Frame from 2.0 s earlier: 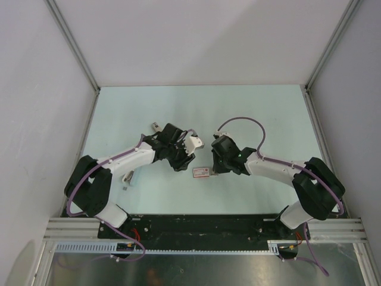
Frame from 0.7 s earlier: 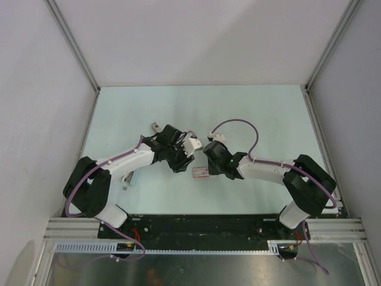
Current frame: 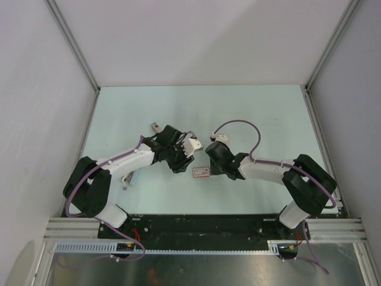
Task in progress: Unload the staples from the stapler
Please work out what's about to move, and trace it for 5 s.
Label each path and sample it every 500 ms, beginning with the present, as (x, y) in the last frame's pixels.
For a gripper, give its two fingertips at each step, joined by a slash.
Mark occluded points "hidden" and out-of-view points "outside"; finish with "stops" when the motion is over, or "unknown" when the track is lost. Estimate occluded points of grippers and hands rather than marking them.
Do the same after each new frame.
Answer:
robot's left gripper: (182, 164)/(185, 171) (182, 164)/(185, 171) (182, 164)/(185, 171) (180, 162)/(183, 169) (177, 157)/(180, 163) (180, 160)/(180, 162) (187, 165)/(188, 166) (193, 167)/(194, 168) (193, 167)/(194, 168) (202, 150)/(203, 151) (229, 164)/(229, 166)
robot's right gripper: (212, 168)/(214, 168) (212, 169)/(215, 169) (211, 166)/(216, 166) (216, 161)/(219, 161) (218, 159)/(223, 159) (218, 170)/(223, 170) (216, 171)/(221, 171) (219, 171)/(223, 171) (220, 171)/(224, 171) (225, 162)/(231, 162) (252, 157)/(260, 160)

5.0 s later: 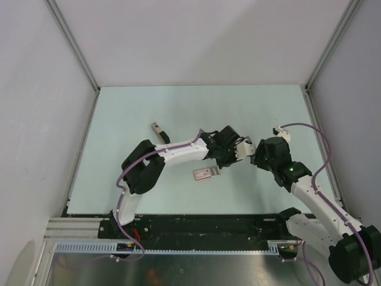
robot's left gripper: (228, 164)/(229, 166) (230, 167)/(230, 168) (226, 160)/(227, 177) (205, 136)/(211, 155) (191, 160)/(197, 175) (194, 160)/(199, 174) (194, 161)/(199, 175) (194, 161)/(199, 175) (193, 162)/(198, 176) (193, 162)/(198, 176) (195, 164)/(200, 179)
robot's right gripper: (252, 157)/(260, 159) (255, 167)/(263, 170) (254, 168)/(262, 171) (238, 161)/(250, 163) (221, 167)/(231, 164) (222, 168)/(232, 162) (225, 165)/(233, 161) (229, 162)/(235, 161) (224, 165)/(233, 163) (228, 167)/(230, 167) (222, 169)/(224, 169)

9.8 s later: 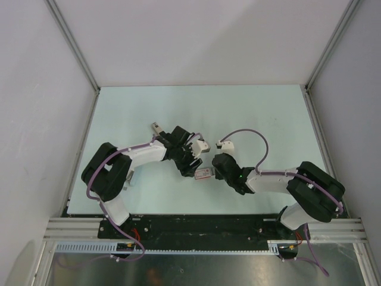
robot's right gripper: (216, 168)/(218, 168) (215, 169)/(216, 169) (214, 169)/(216, 169) (214, 171)/(217, 170) (215, 165)/(219, 165) (222, 167)/(224, 167) (218, 170)/(219, 170) (220, 172)/(220, 172) (218, 172)/(220, 173) (216, 173)/(216, 173) (211, 174)/(211, 174)

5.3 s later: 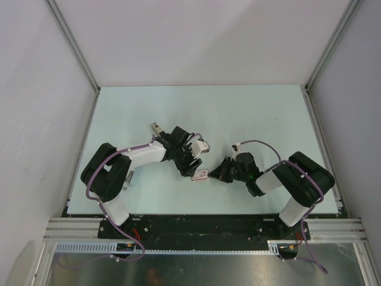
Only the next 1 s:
robot's left gripper: (189, 166)/(193, 175) (189, 165)/(193, 175) (185, 144)/(194, 160)
robot's right gripper: (209, 174)/(209, 174) (207, 173)/(210, 174) (218, 157)/(230, 162)

